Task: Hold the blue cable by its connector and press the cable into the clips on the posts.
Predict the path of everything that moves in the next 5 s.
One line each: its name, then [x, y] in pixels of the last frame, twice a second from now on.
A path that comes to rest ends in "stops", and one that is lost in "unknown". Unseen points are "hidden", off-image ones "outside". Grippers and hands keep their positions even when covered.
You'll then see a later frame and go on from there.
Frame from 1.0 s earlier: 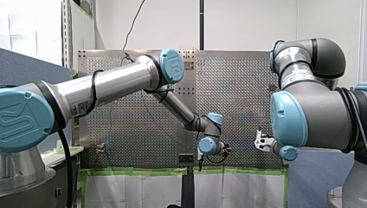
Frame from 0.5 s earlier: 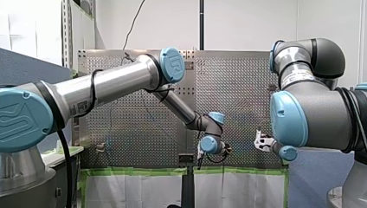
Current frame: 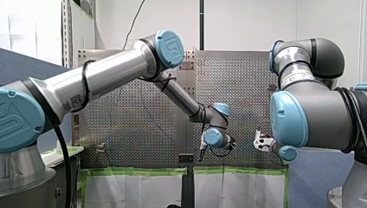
robot's left gripper: [231, 144] [227, 128] [220, 114] [216, 106] [210, 100] [203, 94] [194, 91] [185, 84] stops
robot's right gripper: [262, 139] [262, 139] [261, 140] [262, 140] [260, 140] [262, 138] [261, 124] [257, 118] stops

